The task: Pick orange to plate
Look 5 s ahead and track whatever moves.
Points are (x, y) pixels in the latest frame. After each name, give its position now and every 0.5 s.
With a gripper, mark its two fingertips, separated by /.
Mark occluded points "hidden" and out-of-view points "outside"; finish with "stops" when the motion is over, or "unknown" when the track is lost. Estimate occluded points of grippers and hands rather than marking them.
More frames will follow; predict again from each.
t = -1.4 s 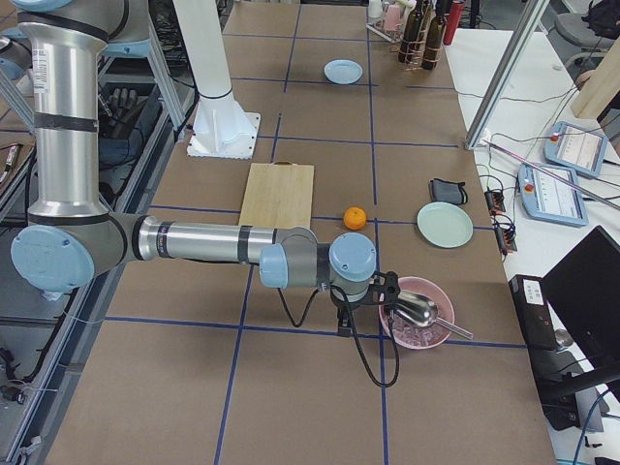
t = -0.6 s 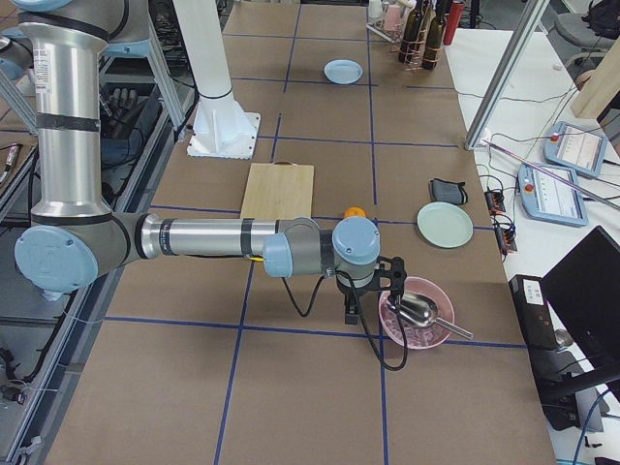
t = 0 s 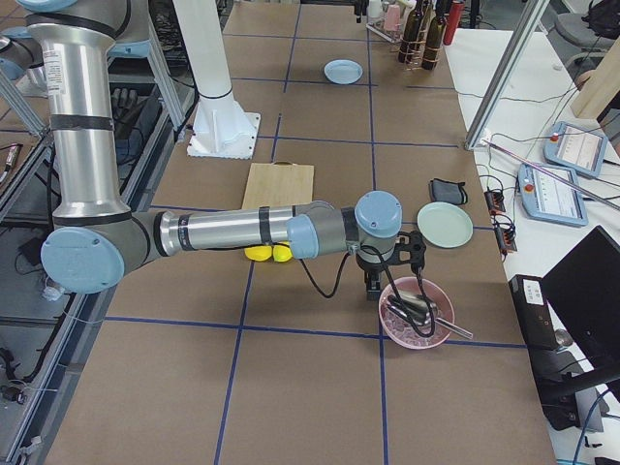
light blue plate: (343, 72) (343, 72) (343, 72) (343, 72) (343, 72) (344, 71) (346, 69) (348, 71) (352, 86) (356, 102) (357, 116)
robot's left gripper: (362, 15)/(357, 22) (354, 37)/(352, 43) (346, 51)/(346, 57) (343, 57)/(343, 61) (342, 59)/(342, 62) (341, 61)/(341, 64) (341, 62)/(341, 62) (348, 53)/(348, 53) (367, 49)/(367, 49) (363, 79)/(363, 79) (350, 109)/(350, 109)
robot's right gripper: (370, 259)/(371, 293) (371, 248)/(371, 280) (374, 242)/(373, 274) (374, 241)/(373, 273) (373, 241)/(373, 273) (373, 241)/(373, 273) (374, 241)/(373, 273) (374, 240)/(373, 272) (375, 229)/(375, 259) (378, 194)/(375, 219) (374, 172)/(370, 194)

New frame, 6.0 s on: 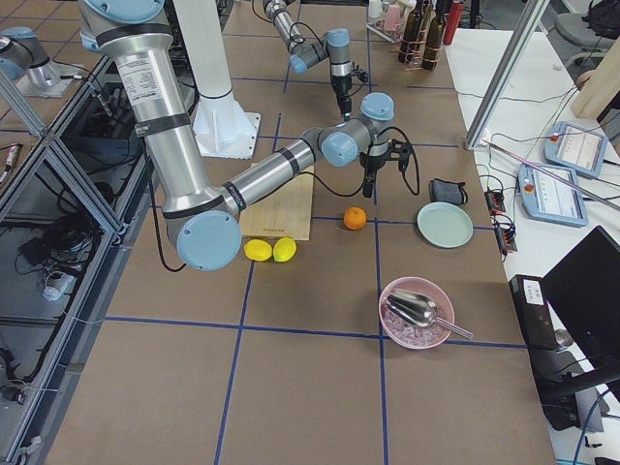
orange: (355, 218) (355, 218) (355, 218) (355, 218) (355, 218) (355, 217) (355, 214) (356, 206) (359, 180) (362, 154) (365, 130)
robot's left gripper: (343, 117)/(346, 121) (354, 97)/(357, 103) (371, 77)/(375, 82) (372, 76)/(376, 80) (371, 76)/(376, 80) (372, 76)/(376, 80) (372, 75)/(377, 79) (376, 71)/(379, 76) (377, 62)/(377, 69) (381, 43)/(379, 53) (385, 13)/(381, 25)
robot's right gripper: (371, 174)/(368, 196) (366, 180)/(363, 201) (365, 196)/(363, 216) (363, 204)/(361, 224) (360, 205)/(358, 225) (357, 208)/(356, 227) (356, 208)/(354, 227) (356, 199)/(356, 215) (362, 166)/(361, 183) (366, 139)/(364, 155) (365, 123)/(362, 137)

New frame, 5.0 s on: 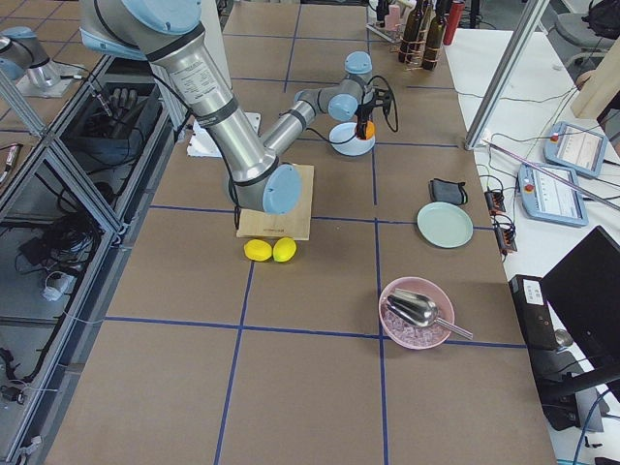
orange: (365, 130) (360, 131) (355, 132) (351, 133) (351, 133) hidden (351, 133) stops
robot's left gripper: (385, 15)/(381, 27) (383, 3)/(378, 14) (378, 3)/(374, 14) (371, 2)/(366, 13) outside/(360, 4) outside stops
robot's right gripper: (366, 123)/(363, 138) (355, 122)/(352, 135) (353, 123)/(351, 136) (358, 123)/(357, 139) (363, 135)/(365, 153) (372, 165)/(378, 185) (375, 215)/(384, 240) (357, 281)/(367, 312) (346, 309)/(352, 344) (351, 298)/(352, 334) (351, 296)/(352, 332)

